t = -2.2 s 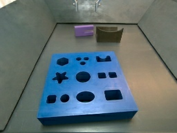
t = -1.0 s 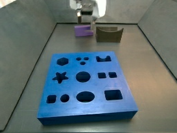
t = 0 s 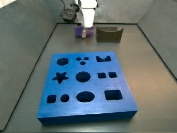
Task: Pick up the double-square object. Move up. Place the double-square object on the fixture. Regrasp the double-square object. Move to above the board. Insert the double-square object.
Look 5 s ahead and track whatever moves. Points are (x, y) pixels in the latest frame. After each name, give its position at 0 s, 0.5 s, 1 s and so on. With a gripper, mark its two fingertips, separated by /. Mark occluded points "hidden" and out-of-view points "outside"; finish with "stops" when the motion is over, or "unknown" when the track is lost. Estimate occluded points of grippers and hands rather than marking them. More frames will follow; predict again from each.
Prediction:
purple double-square block: (84, 31) (84, 31) (85, 30) (85, 31) (85, 21) (85, 12) (86, 6) (87, 0) (92, 0) (99, 0) (106, 0)
gripper: (84, 37)/(79, 31) (82, 35)/(81, 32) (83, 35)/(81, 32) (84, 35)/(82, 32) (84, 26)/(81, 23) (84, 17)/(82, 14) (83, 4)/(81, 2) outside outside outside (111, 3)/(103, 4)

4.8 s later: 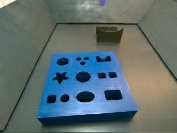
purple double-square block: (103, 0) (111, 0) (112, 3) (111, 11) (111, 18) (110, 25) stops
gripper: (108, 0)/(99, 0) (116, 3)/(107, 4) (117, 3)/(109, 4) (116, 14)/(108, 15) (114, 29)/(107, 28) (115, 29)/(107, 29) (121, 24)/(104, 23) (124, 10)/(105, 10) (127, 1)/outside stops

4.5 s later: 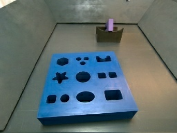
purple double-square block: (110, 25) (110, 25) (110, 25) (110, 25) (110, 25) (110, 25) (110, 25) (110, 25) (110, 25) (109, 23) (107, 14)
gripper: (127, 1)/outside (126, 1)/outside outside outside outside (122, 1)/outside (118, 15)/(101, 14) (117, 24)/(101, 24) (117, 30)/(101, 30) (112, 28)/(105, 28) (110, 17)/(103, 18)

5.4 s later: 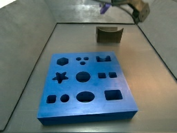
purple double-square block: (106, 6) hidden hidden hidden hidden (91, 0) (91, 0) (92, 3) (93, 20) (96, 38) (100, 57)
gripper: (109, 5)/(101, 7) outside outside outside outside outside outside outside (96, 17)/(87, 12) (95, 45)/(90, 38) (100, 60)/(97, 51)

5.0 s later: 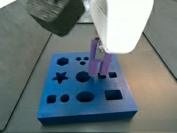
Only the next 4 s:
purple double-square block: (100, 57) (105, 59) (110, 61) (112, 62) (112, 62) (110, 62) (109, 61) (110, 61) (110, 65)
gripper: (100, 60)/(97, 51) (104, 61)/(103, 53) (110, 63)/(108, 54) (112, 65)/(109, 56) (111, 65)/(108, 56) (111, 65)/(108, 56) (106, 64)/(103, 55) (111, 64)/(107, 55) (110, 64)/(107, 56)

